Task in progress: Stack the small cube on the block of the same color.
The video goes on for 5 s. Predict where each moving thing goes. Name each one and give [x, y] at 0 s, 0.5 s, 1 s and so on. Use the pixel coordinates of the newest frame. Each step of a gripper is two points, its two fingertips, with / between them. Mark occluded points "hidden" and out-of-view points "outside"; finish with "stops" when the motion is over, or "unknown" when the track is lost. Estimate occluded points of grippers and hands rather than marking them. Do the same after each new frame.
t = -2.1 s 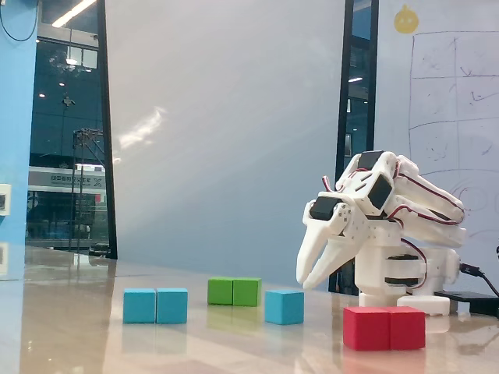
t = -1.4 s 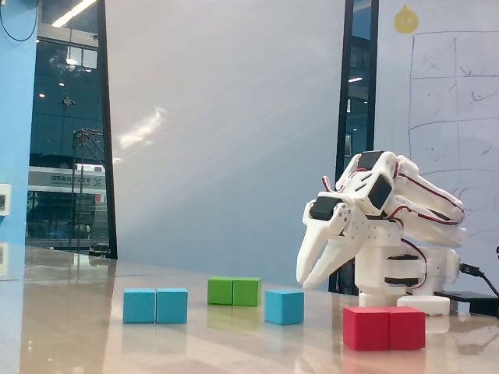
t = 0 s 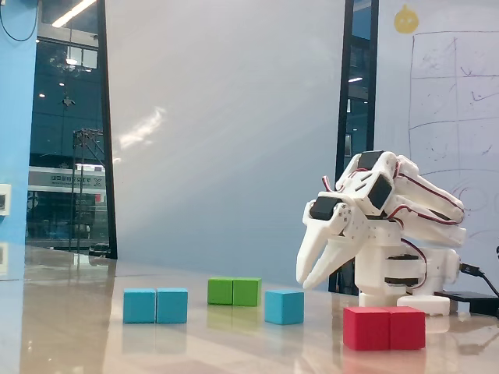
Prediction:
small blue cube: [284, 307] [284, 307] [284, 307] [284, 307] [284, 307] [284, 307] [286, 307] [285, 300] [269, 268] [245, 231] [204, 237]
gripper: [305, 288]/[303, 285] [299, 233]/[297, 231] [284, 236]/[281, 234] [300, 264]/[294, 263] [306, 279]/[267, 275] [303, 298]/[267, 299] [300, 314]/[263, 317] [299, 315]/[280, 316] [291, 306]/[271, 306] [258, 229]/[238, 222] [205, 241]/[181, 236]

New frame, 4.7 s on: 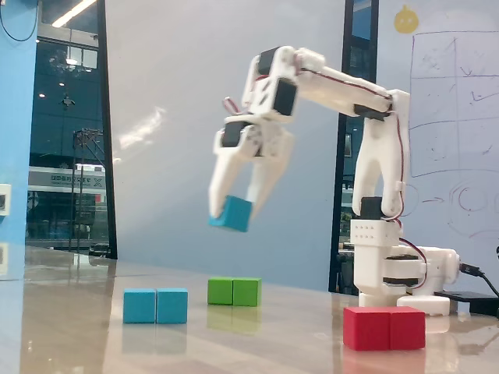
small blue cube: [231, 213] [186, 252] [172, 268] [171, 270] [170, 273] [167, 274] [163, 274] [163, 274] [167, 274] stops
gripper: [239, 226]/[218, 219] [197, 261]/[173, 257] [184, 276]/[159, 274] [185, 283]/[161, 282] [185, 283]/[160, 281] [175, 283]/[150, 281] [172, 283]/[148, 280] [177, 286]/[152, 284] [178, 286]/[153, 285] [186, 284]/[110, 282] [182, 283]/[109, 282]

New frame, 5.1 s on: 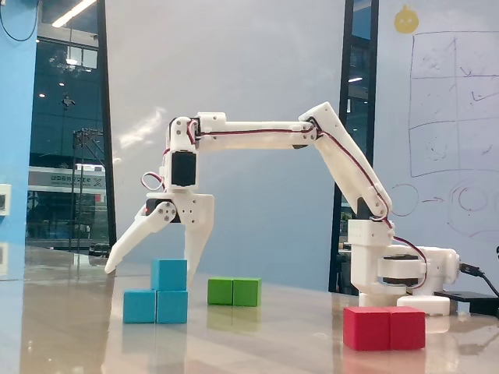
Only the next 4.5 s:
gripper: [180, 283]/[110, 282] [176, 278]/[123, 275] [195, 249]/[188, 248] [251, 245]/[245, 242] [291, 277]/[287, 273] [292, 277]/[288, 272] [299, 284]/[295, 279] stops

